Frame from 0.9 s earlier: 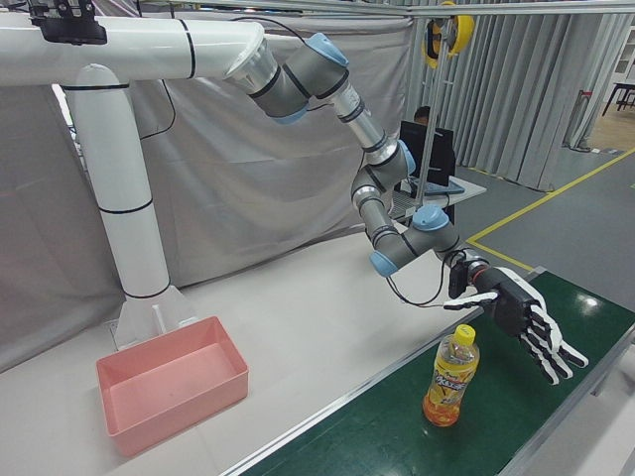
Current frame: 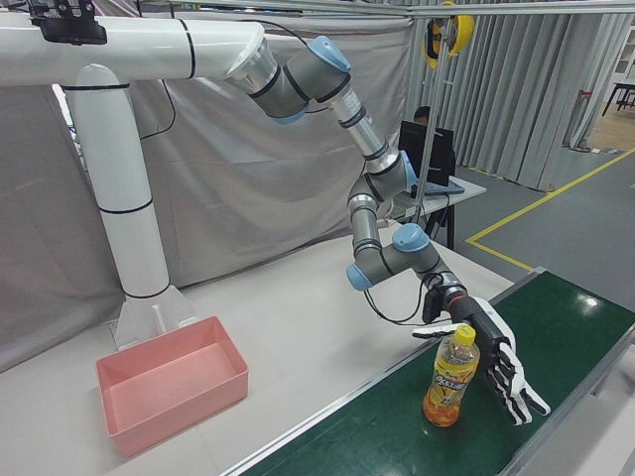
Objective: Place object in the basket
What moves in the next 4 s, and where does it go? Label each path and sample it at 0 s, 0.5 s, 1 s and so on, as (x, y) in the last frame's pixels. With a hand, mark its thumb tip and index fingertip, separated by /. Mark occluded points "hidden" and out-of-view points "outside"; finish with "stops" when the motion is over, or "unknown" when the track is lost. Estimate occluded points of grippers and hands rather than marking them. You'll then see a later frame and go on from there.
orange drink bottle with yellow cap: (450, 378) (448, 378) (446, 378) (384, 364) (272, 338) (188, 323) (170, 323) (174, 328) (178, 331)
five-fingered robot hand: (414, 333)/(548, 412) (417, 348)/(506, 399) (420, 363)/(464, 386) (360, 353)/(375, 362) (249, 321)/(253, 332) (177, 297)/(163, 318) (158, 285)/(139, 318) (158, 276)/(137, 323) (158, 269)/(136, 326)

